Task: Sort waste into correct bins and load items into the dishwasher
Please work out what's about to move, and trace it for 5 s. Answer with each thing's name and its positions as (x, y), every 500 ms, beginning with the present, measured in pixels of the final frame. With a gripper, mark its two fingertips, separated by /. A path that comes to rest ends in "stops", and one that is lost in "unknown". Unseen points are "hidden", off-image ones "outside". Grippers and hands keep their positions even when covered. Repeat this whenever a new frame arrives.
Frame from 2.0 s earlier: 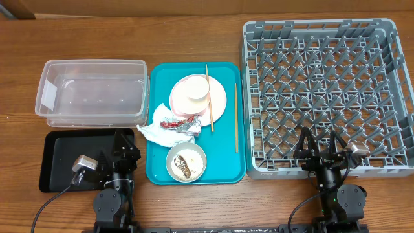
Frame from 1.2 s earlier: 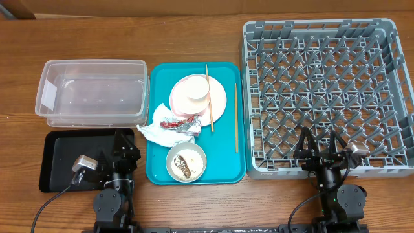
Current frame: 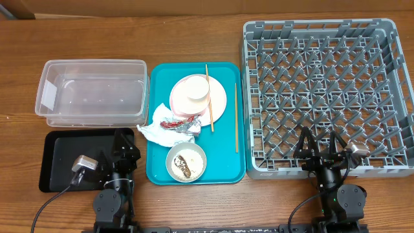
robot's left gripper: (101, 146)/(118, 130) (97, 146)/(118, 130) (112, 134)/(137, 128) (118, 168)/(153, 153) (164, 144)/(164, 144) (166, 135)/(181, 131) (156, 125)/(172, 116) (163, 129)/(173, 122) (169, 125)/(169, 125) (166, 117)/(182, 113) (180, 121)/(196, 127)

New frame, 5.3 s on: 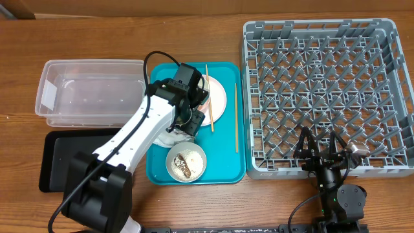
red and silver foil wrapper: (180, 126) (180, 127) hidden hidden hidden (95, 104) (95, 104) (95, 104) (95, 104) (95, 104) hidden
crumpled white napkin: (166, 128) (166, 128) (166, 128) (166, 128) (166, 128) (166, 128) (168, 129) (169, 126) (168, 122) (99, 92) (98, 98)
robot's left gripper: (182, 120)/(196, 128) (185, 124)/(185, 124) (128, 75)/(128, 75) (72, 96)/(96, 87) (100, 107)/(119, 101) (153, 124)/(176, 125) (164, 136)/(185, 136) (172, 139)/(178, 138) (171, 98)/(171, 98) (109, 83)/(111, 82) (102, 94)/(121, 86)

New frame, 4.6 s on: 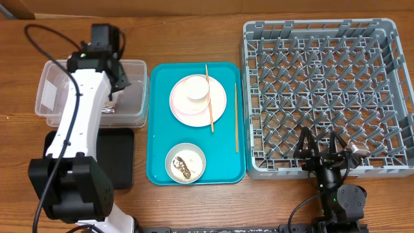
grey bowl: (186, 163) (186, 163) (186, 163) (186, 163) (186, 163) (183, 155) (154, 135) (124, 132) (104, 131) (95, 128) (87, 125)
white rice: (187, 166) (187, 166) (187, 166) (187, 166) (187, 166) (184, 157) (155, 137) (123, 135) (103, 140) (99, 148) (94, 156)
brown food scrap: (182, 168) (182, 168) (182, 168) (183, 168) (184, 168) (182, 161) (153, 139) (123, 136) (102, 143) (92, 155) (82, 168)
robot's left gripper: (98, 89)/(112, 84) (117, 97)/(134, 92) (191, 135)/(208, 140) (199, 163)/(213, 168) (203, 166)/(209, 168) (201, 164)/(201, 164) (174, 129)/(174, 128) (129, 121)/(129, 121) (104, 126)/(104, 126) (87, 132)/(87, 132) (81, 127)/(81, 127)

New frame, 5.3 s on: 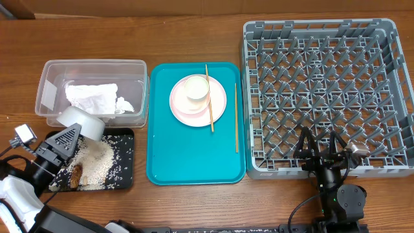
grey bowl: (82, 123) (82, 123) (89, 122) (120, 116) (171, 130) (171, 142) (172, 144) stops
white cup: (197, 90) (197, 90) (197, 90) (197, 90) (197, 90) (197, 90) (197, 90) (197, 90) (197, 89) (197, 89) (207, 49)
wooden chopstick: (210, 98) (210, 98) (210, 98) (210, 98) (210, 98) (210, 98) (210, 98) (210, 98) (217, 100) (230, 104) (231, 111)
robot's left gripper: (79, 125)/(79, 125) (77, 124)/(77, 124) (79, 124)/(79, 124) (126, 104)/(126, 104) (189, 130)/(190, 130) (189, 143)/(190, 144) (187, 130)/(196, 130) (166, 80)/(176, 78) (182, 93)/(188, 92) (186, 89)/(186, 89) (193, 49)/(193, 49)
robot's right gripper: (304, 128)/(333, 131) (304, 128)/(333, 131) (304, 128)/(333, 131) (304, 128)/(333, 131) (304, 128)/(333, 131) (304, 128)/(333, 131) (315, 123)/(345, 125) (320, 86)/(354, 96) (294, 76)/(325, 86) (283, 69)/(312, 75) (258, 69)/(271, 58)

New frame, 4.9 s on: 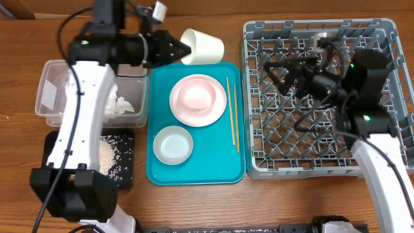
white cup: (202, 47) (220, 54) (232, 59) (232, 59) (230, 57) (233, 53) (241, 46) (283, 17) (281, 32) (276, 34) hidden
robot's left gripper: (190, 50)/(190, 50) (219, 56)/(219, 56) (221, 57)/(221, 57) (221, 57)/(221, 57) (219, 56)/(220, 56) (214, 50)/(217, 51) (177, 45)/(189, 43) (161, 58)/(176, 55) (158, 61)/(173, 58) (161, 63)/(176, 60) (161, 64)/(176, 61)
robot's right gripper: (264, 67)/(281, 59) (238, 92)/(236, 65) (239, 93)/(235, 63) (237, 78)/(238, 50) (236, 70)/(238, 51) (237, 68)/(239, 52) (244, 55)/(250, 48) (280, 25)/(300, 28) (276, 37)/(295, 39) (272, 39)/(290, 40) (277, 40)/(296, 41)

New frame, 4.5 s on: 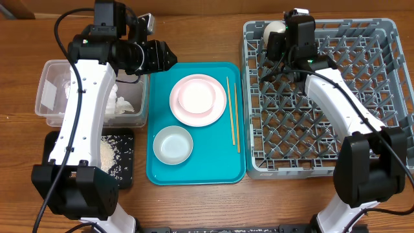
white cup: (276, 34) hidden hidden hidden (278, 58) (278, 58) (278, 58) (278, 58) (278, 58) (278, 58) hidden
small pink dish: (197, 96) (197, 96) (197, 96) (197, 96) (197, 96) (197, 96) (197, 96) (197, 97) (198, 97) (220, 89) (265, 72)
robot's left gripper: (161, 63)/(176, 60) (161, 64)/(176, 61) (161, 66)/(176, 62) (162, 66)/(177, 63) (159, 66)/(173, 63) (155, 68)/(169, 65) (151, 68)/(165, 65) (134, 69)/(151, 65) stops
robot's right gripper: (272, 39)/(290, 40) (277, 40)/(296, 41) (276, 43)/(295, 44) (267, 47)/(295, 49) (264, 48)/(285, 48) (254, 65)/(255, 65) (220, 88)/(222, 87) (215, 96)/(221, 93) (217, 96)/(217, 96) (227, 77)/(227, 77) (310, 61)/(311, 61)

